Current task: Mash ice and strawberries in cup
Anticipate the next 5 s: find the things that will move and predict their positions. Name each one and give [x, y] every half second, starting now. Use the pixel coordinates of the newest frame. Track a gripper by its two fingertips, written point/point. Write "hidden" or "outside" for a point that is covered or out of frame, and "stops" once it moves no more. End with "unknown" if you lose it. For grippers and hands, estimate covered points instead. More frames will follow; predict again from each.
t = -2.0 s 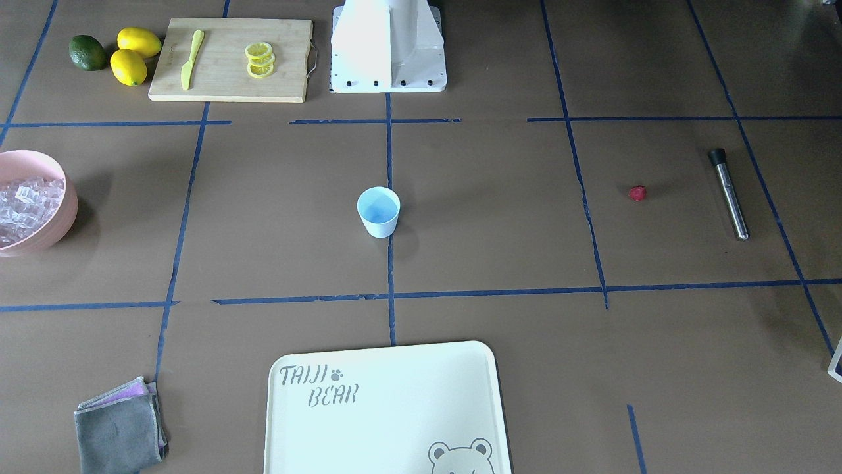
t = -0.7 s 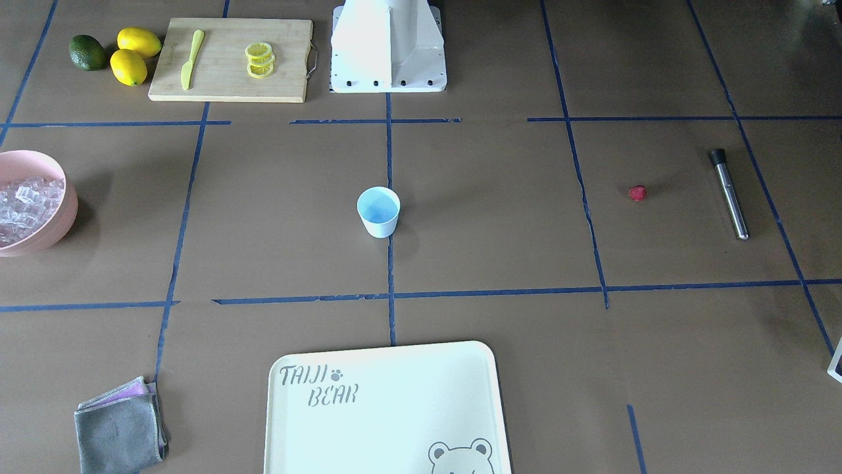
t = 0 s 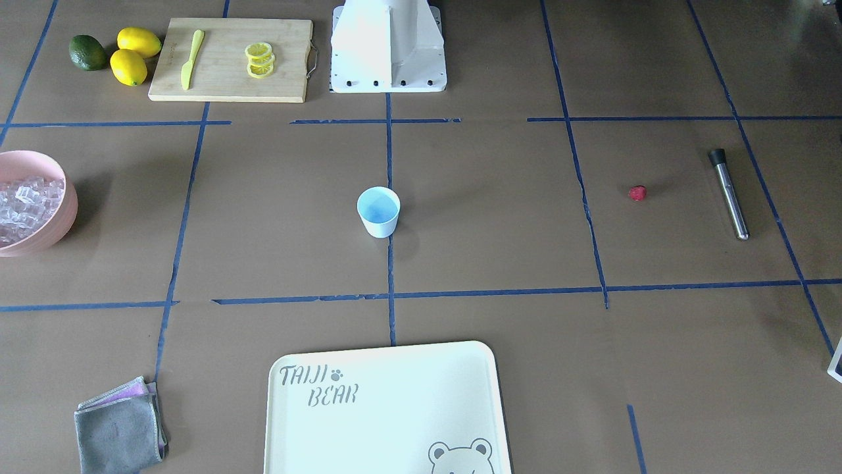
clear ice cube: [28, 196] [28, 196] [28, 196] [28, 196] [28, 196] [28, 196] [29, 195] [31, 194] [78, 190] [181, 181] [283, 173]
robot's right gripper: outside [36, 185]/outside [42, 187]/[8, 173] [48, 189]/[14, 176] [44, 193]/[13, 180] [44, 194]/[14, 181] [46, 198]/[20, 187] [44, 198]/[27, 191] [53, 185]/[43, 183] [126, 173]/[116, 172] [291, 173]/[281, 172]

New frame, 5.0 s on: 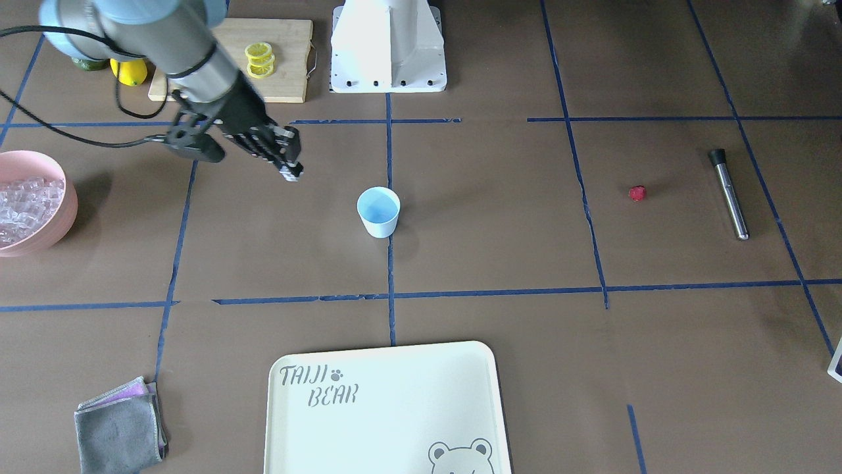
clear ice cube: [289, 172] [325, 192] [361, 211] [379, 221] hidden hidden hidden hidden hidden hidden hidden
robot's right gripper: [300, 175]/[290, 173] [372, 190]/[363, 188] [384, 195]/[370, 192] [386, 197]/[344, 185] [236, 203]/[194, 191] [62, 181]/[11, 180] [11, 168]/outside [12, 182]/outside [20, 187]/outside [23, 193]/outside [14, 199]/outside

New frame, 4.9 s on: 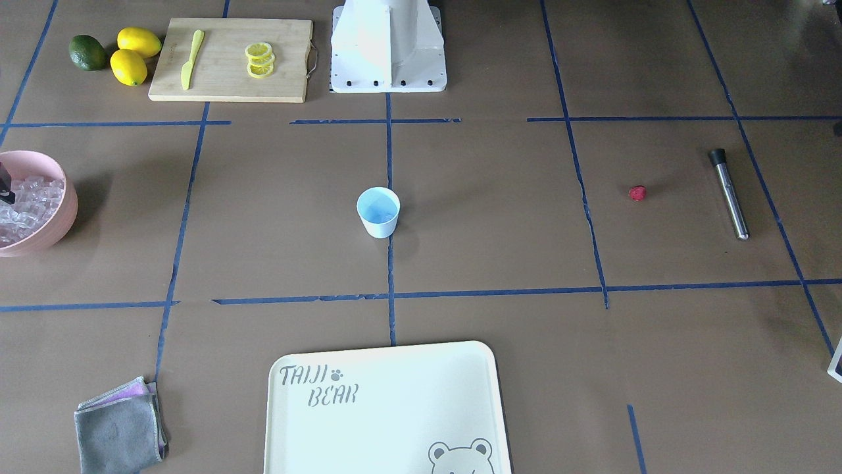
clear ice cube: [7, 201] [52, 192] [98, 183] [175, 180] [287, 185] [372, 191] [374, 200] [377, 209] [379, 217] stops
robot's right gripper: [17, 198]/outside [16, 195]/[3, 197] [70, 175]/[59, 177] [217, 173]/[207, 174] [347, 182]/[337, 181] [383, 193]/[373, 192] [387, 197]/[373, 195] [381, 200]/[342, 194] [237, 202]/[192, 198] [97, 183]/[46, 182] [39, 188]/outside

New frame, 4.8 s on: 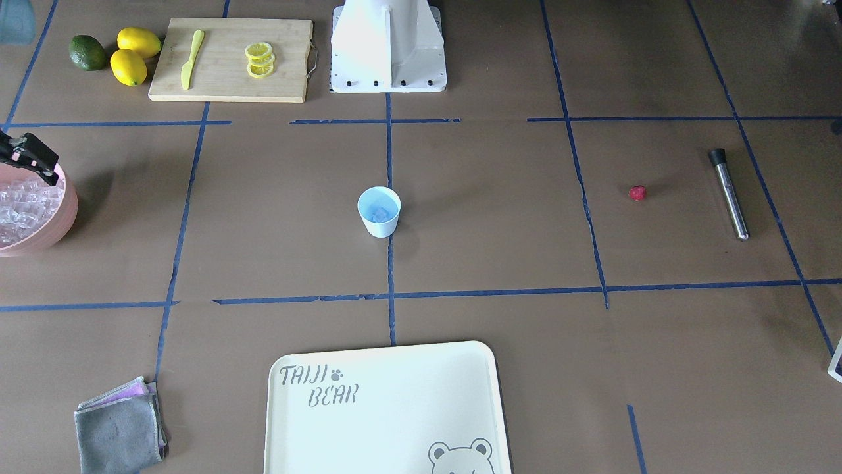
clear ice cube: [14, 216] [14, 216] [14, 216] [14, 216] [14, 216] [14, 212] [130, 203] [249, 194] [325, 192] [349, 199] [373, 205]
robot's right gripper: [58, 181]/[4, 180] [36, 196]/outside [36, 207]/outside [35, 210]/outside [27, 212]/outside [26, 209]/[13, 210] [94, 198]/[83, 197] [252, 189]/[242, 187] [357, 197]/[347, 195] [377, 203]/[368, 200] [384, 203]/[365, 198]

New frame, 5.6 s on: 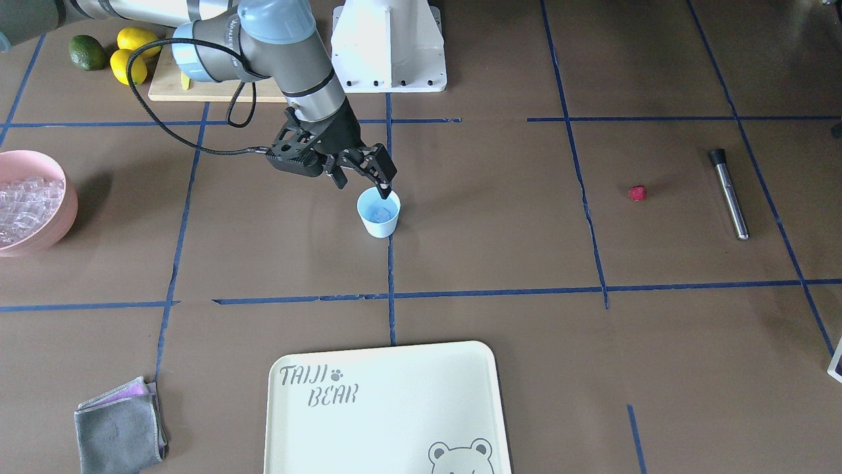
red strawberry: [638, 192] [638, 192] [638, 192] [638, 192] [638, 192] [638, 192] [638, 192] [618, 196] [583, 203] [496, 196] [420, 188]
robot's left gripper: outside/[832, 136] [832, 166]/[786, 152] [730, 187]/[685, 181] [676, 195]/[634, 192] [662, 196]/[622, 193] [659, 196]/[619, 192] [655, 199]/[615, 195] [643, 201]/[618, 199] [604, 209]/[591, 208] [497, 202]/[483, 202] [412, 194]/[397, 193]
robot's right gripper: [385, 199]/[345, 189] [246, 210]/[207, 199] [101, 206]/[56, 201] [58, 194]/[11, 191] stops

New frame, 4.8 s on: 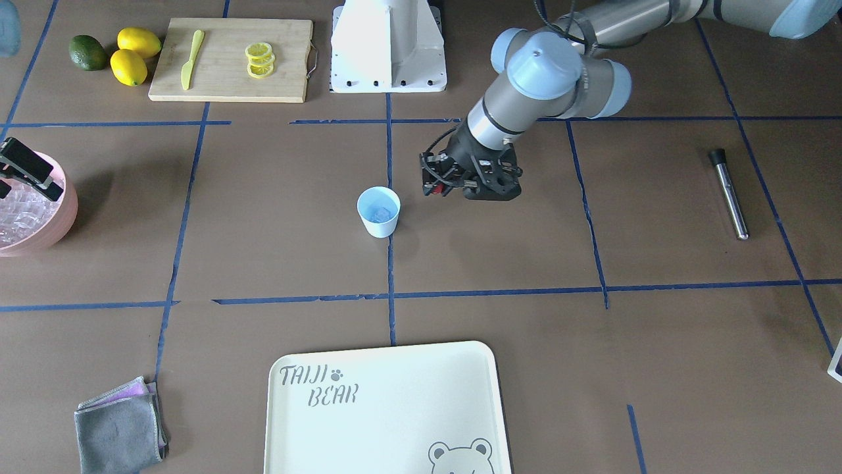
red strawberry: [435, 188] [405, 188] [383, 192] [378, 204] [373, 215] stops
robot's left gripper: [443, 195]/[428, 194] [398, 192]/[383, 191] [383, 199]/[368, 198] [385, 207]/[367, 205] [403, 206]/[361, 202] [485, 206]/[445, 201] [641, 223]/[602, 213] [753, 223]/[712, 217] [771, 215]/[733, 213] [772, 211]/[735, 212] [759, 213]/[722, 213]
robot's right gripper: [59, 194]/[12, 191] [59, 194]/[12, 192] [60, 194]/[13, 192] [60, 194]/[13, 192] [61, 194]/[13, 192] [58, 194]/[11, 192] [17, 186]/outside outside outside stops

